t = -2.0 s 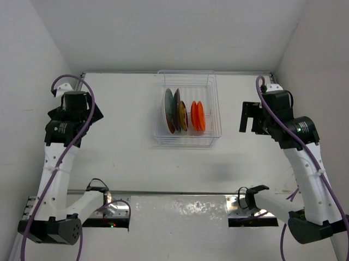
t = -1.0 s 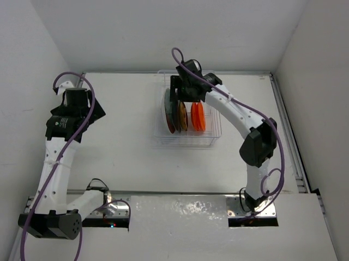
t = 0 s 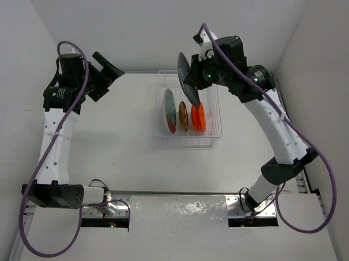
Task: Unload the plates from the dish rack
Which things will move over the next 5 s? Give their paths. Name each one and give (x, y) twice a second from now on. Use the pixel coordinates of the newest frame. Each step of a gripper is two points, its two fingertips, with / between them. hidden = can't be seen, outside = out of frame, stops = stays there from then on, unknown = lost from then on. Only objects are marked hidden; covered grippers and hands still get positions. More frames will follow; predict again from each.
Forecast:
dark teal plate: (189, 80) (166, 102) (157, 107) (150, 104) (138, 104) (122, 106) stops
red plate with teal flower: (170, 111) (170, 111) (170, 111) (170, 111) (170, 111) (170, 111) (170, 111) (170, 111) (167, 109) (160, 105) (152, 109)
robot's left gripper: (109, 89)/(123, 72) (135, 99)/(143, 79) (121, 104)/(135, 86) (121, 105)/(132, 92) (119, 99)/(120, 98) (102, 109)/(103, 108) (105, 112)/(110, 103) (97, 125)/(107, 110) (88, 105)/(103, 90) (106, 95)/(115, 79) (129, 101)/(135, 84)
robot's right gripper: (185, 81)/(186, 81) (166, 124)/(166, 124) (153, 124)/(153, 123) (147, 116)/(147, 115) (137, 114)/(146, 91) (169, 79)/(191, 68) (159, 100)/(179, 99) (156, 102)/(170, 103) (163, 107)/(164, 107) (157, 96)/(158, 96) (152, 126)/(153, 125)

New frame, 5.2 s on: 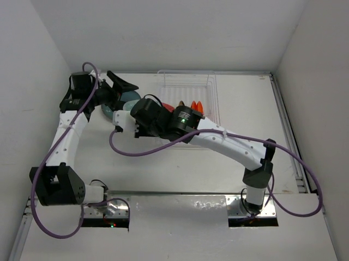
red plate with teal flower: (149, 110) (147, 102) (112, 102) (115, 102) (119, 103) stops
small orange plate: (201, 116) (201, 116) (201, 116) (201, 116) (201, 116) (201, 116) (201, 116) (201, 116) (201, 116) (201, 108) (217, 103)
robot's left gripper: (132, 103)/(138, 88) (133, 98)/(133, 97) (90, 100)/(90, 99) (98, 104)/(98, 102) (104, 114)/(112, 103) (98, 118)/(111, 105) (94, 115)/(110, 102) (93, 124)/(111, 112) stops
robot's right gripper: (150, 122)/(150, 121) (144, 116)/(144, 114) (163, 101)/(181, 82) (181, 106)/(201, 88) (191, 105)/(212, 101) (193, 107)/(205, 107) (197, 112)/(204, 112) (194, 102)/(205, 104) (197, 108)/(203, 108) (198, 109)/(198, 109) (224, 75)/(225, 75)

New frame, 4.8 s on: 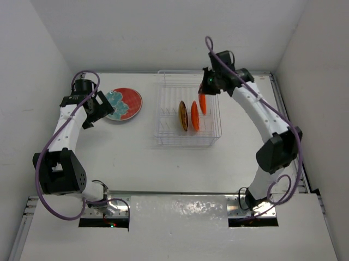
small orange plate: (202, 98) (234, 108) (243, 113) (243, 114) (243, 114) (243, 114) (243, 114) (243, 114) hidden hidden hidden
small orange plate: (195, 116) (195, 116) (195, 116) (195, 116) (195, 116) (210, 88) (239, 103) (244, 110) stops
small yellow patterned plate: (183, 116) (183, 116) (183, 116) (183, 116) (183, 116) (183, 116) (183, 116) (183, 116) (183, 116) (181, 110) (201, 98)
robot's right gripper: (201, 92)/(201, 92) (235, 92)/(235, 92) (229, 100)/(240, 101) (188, 95)/(200, 96) (191, 110)/(193, 110) (200, 84)/(201, 84) (235, 92)/(235, 93) (226, 103)/(241, 103) (175, 97)/(191, 97) (178, 112)/(180, 112) (188, 83)/(188, 84)

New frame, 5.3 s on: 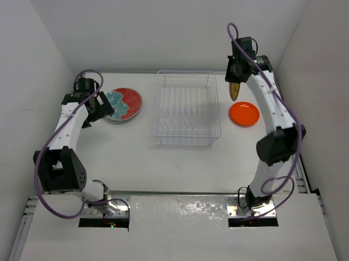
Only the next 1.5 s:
small yellow patterned plate: (234, 85) (241, 104) (245, 112) (246, 112)
robot's left gripper: (91, 125)/(110, 115) (92, 126)/(110, 116) (85, 112)/(106, 103) (76, 125)/(99, 114)
robot's right gripper: (229, 81)/(229, 81) (230, 106)/(242, 104) (231, 101)/(252, 101) (249, 134)/(274, 135)

